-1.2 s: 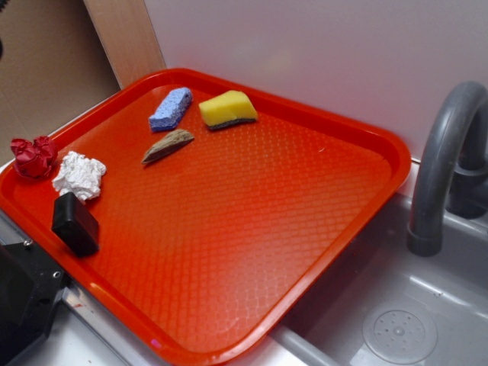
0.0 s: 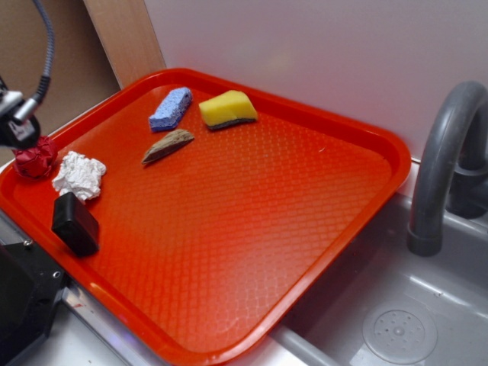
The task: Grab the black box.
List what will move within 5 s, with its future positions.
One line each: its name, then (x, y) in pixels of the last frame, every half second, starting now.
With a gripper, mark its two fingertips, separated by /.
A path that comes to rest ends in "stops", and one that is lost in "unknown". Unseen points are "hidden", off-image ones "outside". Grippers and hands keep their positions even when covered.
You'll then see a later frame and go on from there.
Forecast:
black box: (75, 224) (75, 225) (74, 225) (71, 227) (71, 227) (69, 228) (66, 230) (69, 228) (85, 205) (117, 136) (133, 63)
robot's right gripper: outside/(21, 136) (22, 171)/(77, 164) (62, 196)/(114, 191) (40, 173)/(90, 165) (30, 193)/(86, 177) (37, 210)/(96, 195) (16, 233)/(78, 226) (28, 237)/(88, 230) (70, 229)/(114, 227) (134, 140)/(158, 152) (132, 11)/(155, 24)

